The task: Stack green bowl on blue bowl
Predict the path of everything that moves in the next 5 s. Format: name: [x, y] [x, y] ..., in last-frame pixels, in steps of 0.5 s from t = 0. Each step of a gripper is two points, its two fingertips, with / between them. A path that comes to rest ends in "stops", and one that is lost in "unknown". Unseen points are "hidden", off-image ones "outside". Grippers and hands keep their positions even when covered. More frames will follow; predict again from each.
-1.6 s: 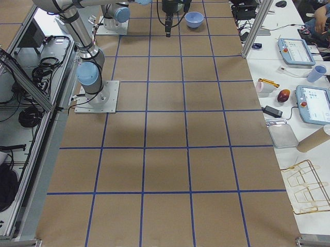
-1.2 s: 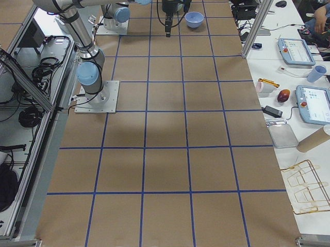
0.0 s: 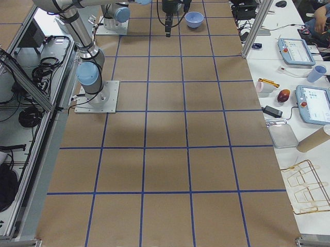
green bowl: [174, 6] hidden hidden hidden hidden [190, 2] [196, 3] [196, 6] [196, 9] [195, 14] [194, 16]
right gripper: [172, 7]/[173, 6] outside outside outside outside outside [193, 3]/[194, 2] [193, 6]/[194, 5] [193, 8]/[194, 7] stops

